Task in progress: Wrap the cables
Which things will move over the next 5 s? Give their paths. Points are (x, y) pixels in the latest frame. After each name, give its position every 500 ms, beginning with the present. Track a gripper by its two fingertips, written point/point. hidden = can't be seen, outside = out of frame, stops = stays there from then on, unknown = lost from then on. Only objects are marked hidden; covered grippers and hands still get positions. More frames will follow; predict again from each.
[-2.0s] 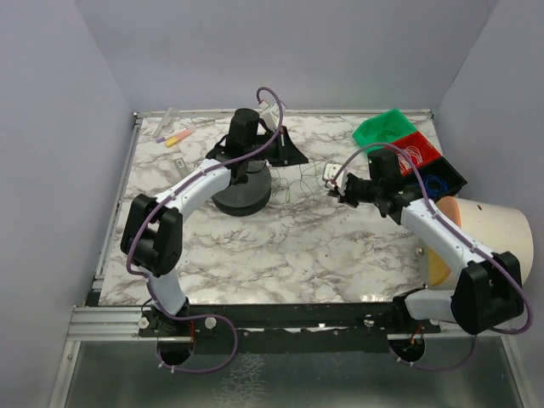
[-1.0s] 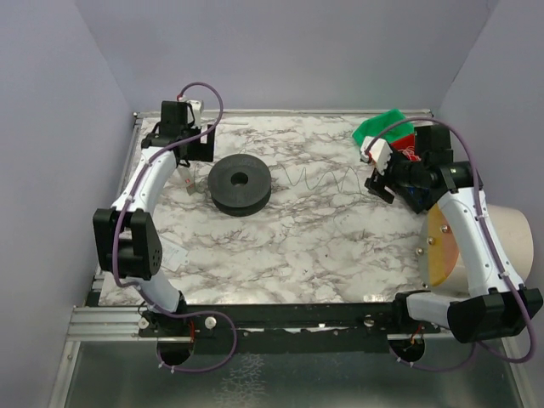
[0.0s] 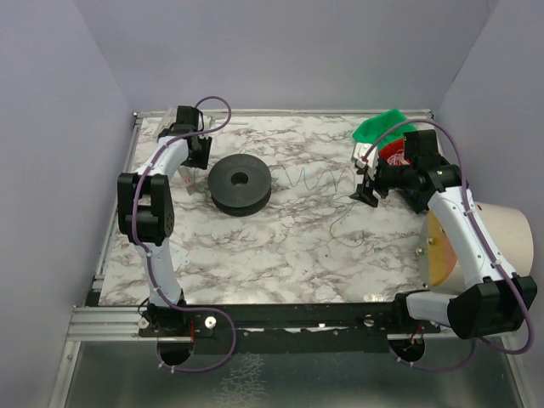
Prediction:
black spool: (241, 184) (241, 184) (241, 184) (241, 184) (241, 184) (241, 184) (241, 184) (241, 184) (240, 184) (240, 183) (255, 182)
thin green wire: (333, 197) (333, 197) (324, 190) (330, 193) (332, 194) (332, 194) (332, 192) (332, 187) (332, 186) stops
robot's left gripper: (193, 166)/(202, 168) (199, 167)/(199, 167) (237, 109)/(237, 109) (306, 149)/(306, 149) (310, 149)/(310, 149) (313, 151)/(313, 151) (263, 124)/(280, 118) (225, 177)/(247, 192) (236, 192)/(252, 216) (228, 192)/(243, 213) (231, 202)/(236, 210)
robot's right gripper: (351, 196)/(357, 173) (349, 191)/(355, 169) (327, 181)/(329, 156) (313, 195)/(310, 170) (316, 191)/(316, 182) (317, 180)/(317, 180) (318, 171)/(318, 171) (344, 153)/(344, 153) (353, 145)/(353, 145) (351, 149)/(351, 149) (350, 153)/(350, 153)

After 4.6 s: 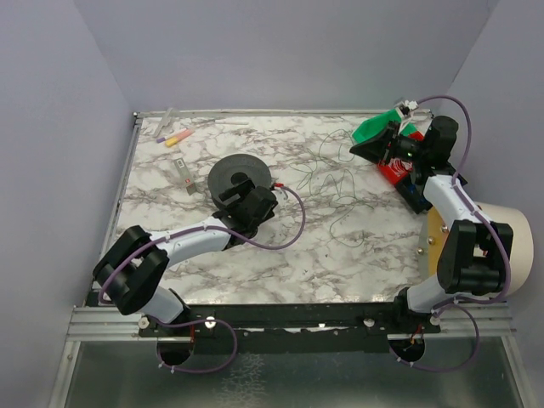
black spool: (240, 183) (257, 182) (275, 181) (287, 182) (292, 184) (295, 185) (299, 185) (302, 186) (304, 186) (309, 189) (311, 191)
thin green wire: (333, 185) (336, 188) (340, 191) (343, 194) (345, 196) (344, 196) (344, 195) (343, 195) (343, 195) (346, 198) (348, 200)
robot's left gripper: (229, 191)/(243, 212) (232, 202)/(234, 207) (252, 178)/(252, 178) (271, 184)/(271, 184) (274, 187)/(274, 187) (277, 191)/(277, 191) (278, 193)/(278, 193) (279, 190)/(279, 190) (282, 195)/(282, 195) (283, 199)/(283, 199) (283, 201)/(283, 201)
robot's right gripper: (351, 149)/(351, 149) (350, 153)/(350, 153) (334, 158)/(334, 158) (317, 161)/(317, 161) (312, 175)/(312, 175) (312, 168)/(312, 168) (316, 157)/(316, 157) (313, 163)/(313, 163) (314, 160)/(314, 160) (315, 155)/(315, 155) (315, 165)/(317, 160)

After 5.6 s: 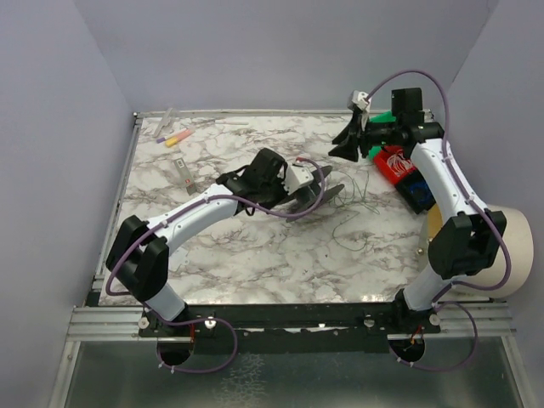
black spool: (309, 195) (294, 197) (278, 194) (269, 190) (269, 190) (269, 190) (270, 187) (271, 182) (272, 179) (274, 178) (277, 176)
robot's left gripper: (276, 200)/(276, 200) (260, 200)/(260, 200) (247, 196)/(247, 196) (238, 195)/(238, 195) (239, 194)/(239, 194) (240, 195)/(240, 195) (237, 190)/(245, 199) (235, 163)/(254, 186) (274, 172)/(288, 200) (292, 164)/(306, 192) (304, 150)/(319, 178)
robot's right gripper: (330, 153)/(332, 143) (340, 167)/(342, 156) (332, 184)/(333, 174) (331, 220)/(331, 210) (329, 207)/(330, 200) (329, 203)/(330, 192) (330, 203)/(330, 203) (331, 185)/(331, 185) (334, 165)/(334, 165) (324, 159)/(324, 159) (327, 168)/(327, 168)

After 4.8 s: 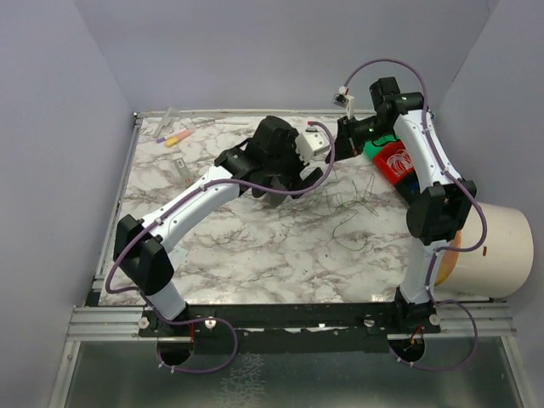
black spool: (275, 177) (279, 174) (283, 169) (286, 166) hidden (296, 153) (298, 149) (302, 144) (306, 138) (311, 131) (316, 124)
robot's left gripper: (297, 161)/(313, 187) (310, 156)/(323, 184) (316, 173)/(316, 173) (318, 179)/(318, 179) (317, 185)/(317, 185) (317, 189)/(317, 189) (317, 189)/(317, 189) (317, 189)/(317, 189) (317, 189)/(317, 189) (317, 190)/(317, 190) (301, 209)/(301, 209)
robot's right gripper: (325, 162)/(325, 162) (328, 171)/(328, 171) (330, 178)/(330, 175) (334, 194)/(336, 187) (333, 186)/(336, 179) (332, 187)/(334, 178) (332, 185)/(335, 176) (333, 184)/(334, 179) (333, 186)/(335, 178) (333, 183)/(333, 183) (327, 197)/(327, 197)

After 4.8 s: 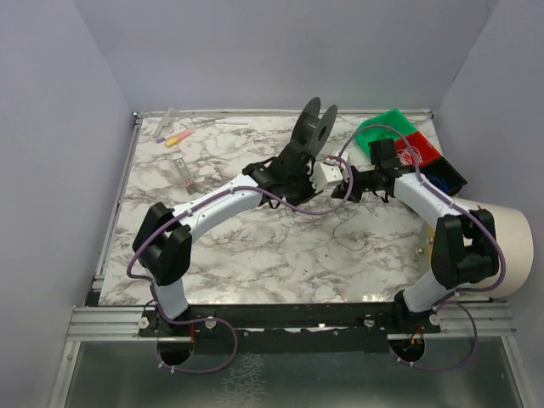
black spool: (314, 127) (321, 119) (329, 109) stops
thin green wire: (346, 214) (346, 214) (352, 208) (358, 196) (358, 198) (357, 203) (357, 204) stops
robot's left gripper: (308, 201)/(308, 201) (296, 210)/(296, 210) (300, 177)/(312, 204) (301, 111)/(319, 137) (325, 163)/(335, 187) (343, 161)/(355, 187) (344, 165)/(353, 181) (350, 170)/(350, 170) (347, 175)/(347, 175) (343, 181)/(343, 181) (345, 180)/(345, 180)
robot's right gripper: (331, 195)/(331, 195) (324, 190)/(324, 190) (340, 153)/(340, 153) (382, 129)/(382, 129) (375, 128)/(375, 128) (365, 138)/(365, 138) (366, 135)/(366, 135) (369, 134)/(369, 134) (369, 147)/(369, 147) (367, 145)/(367, 145) (358, 148)/(358, 148)

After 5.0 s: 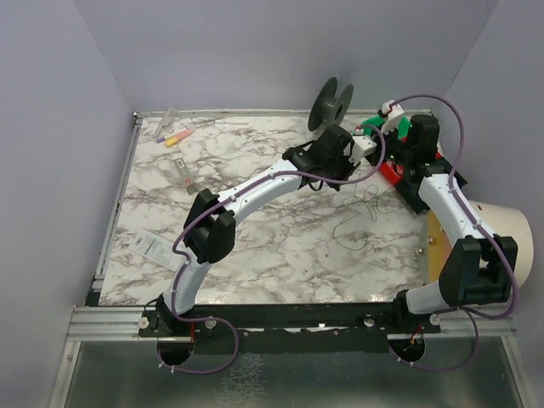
thin green wire: (360, 207) (357, 203) (356, 204) (357, 206) (356, 205) (356, 205) (356, 205) (349, 201) stops
robot's left gripper: (345, 180)/(345, 180) (350, 161)/(350, 161) (356, 172)/(356, 172) (345, 170)/(358, 187) (339, 136)/(361, 160) (339, 143)/(359, 166) (344, 158)/(347, 161) (346, 148)/(346, 148) (346, 176)/(346, 176) (356, 172)/(356, 172) (354, 176)/(354, 176)
robot's right gripper: (359, 148)/(359, 148) (354, 159)/(354, 159) (362, 149)/(362, 149) (371, 136)/(371, 136) (368, 142)/(368, 142) (363, 147)/(363, 147) (364, 146)/(364, 146) (366, 163)/(376, 149) (361, 178)/(364, 155) (357, 196)/(356, 179) (357, 194)/(356, 177)

